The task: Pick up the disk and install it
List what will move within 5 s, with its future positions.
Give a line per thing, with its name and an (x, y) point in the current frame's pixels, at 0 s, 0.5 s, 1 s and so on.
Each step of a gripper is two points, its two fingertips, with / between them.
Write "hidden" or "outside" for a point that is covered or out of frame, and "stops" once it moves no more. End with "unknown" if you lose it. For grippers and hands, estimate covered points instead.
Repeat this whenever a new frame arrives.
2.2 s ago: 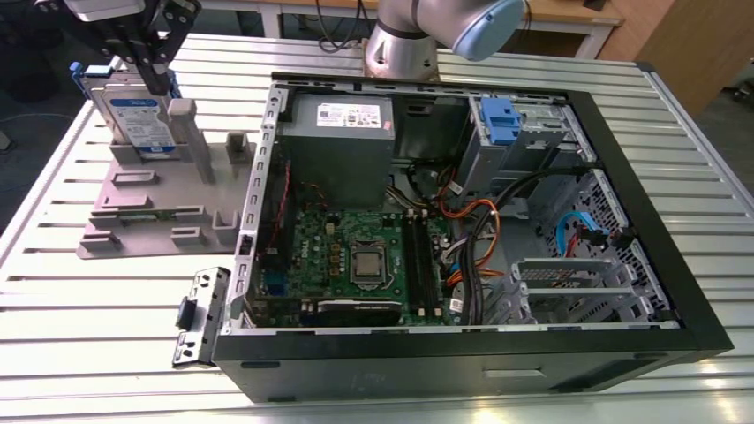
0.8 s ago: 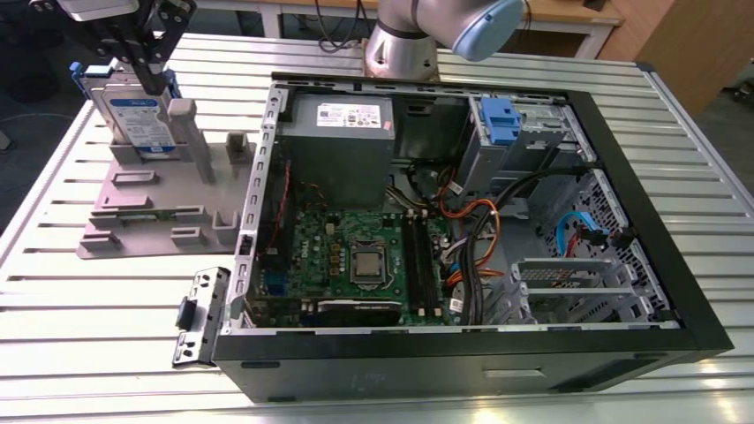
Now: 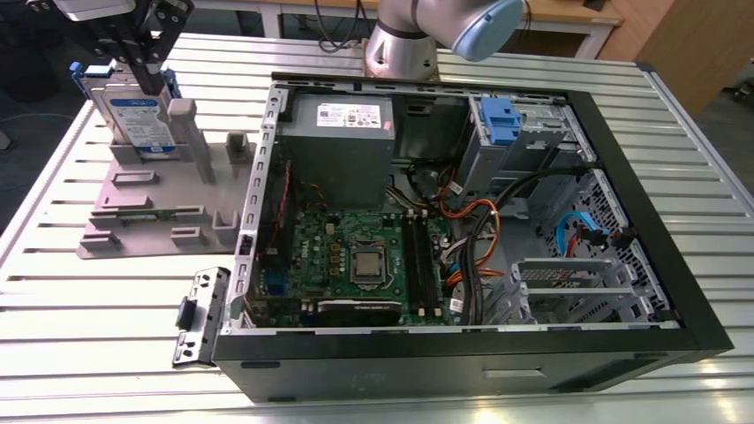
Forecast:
black robot gripper: (152, 93)/(155, 88) (151, 93)/(155, 88) (150, 93)/(154, 88) (149, 93)/(152, 88) (147, 93)/(151, 88) (147, 93)/(150, 88) (145, 93)/(148, 88) (138, 94)/(142, 89) stops

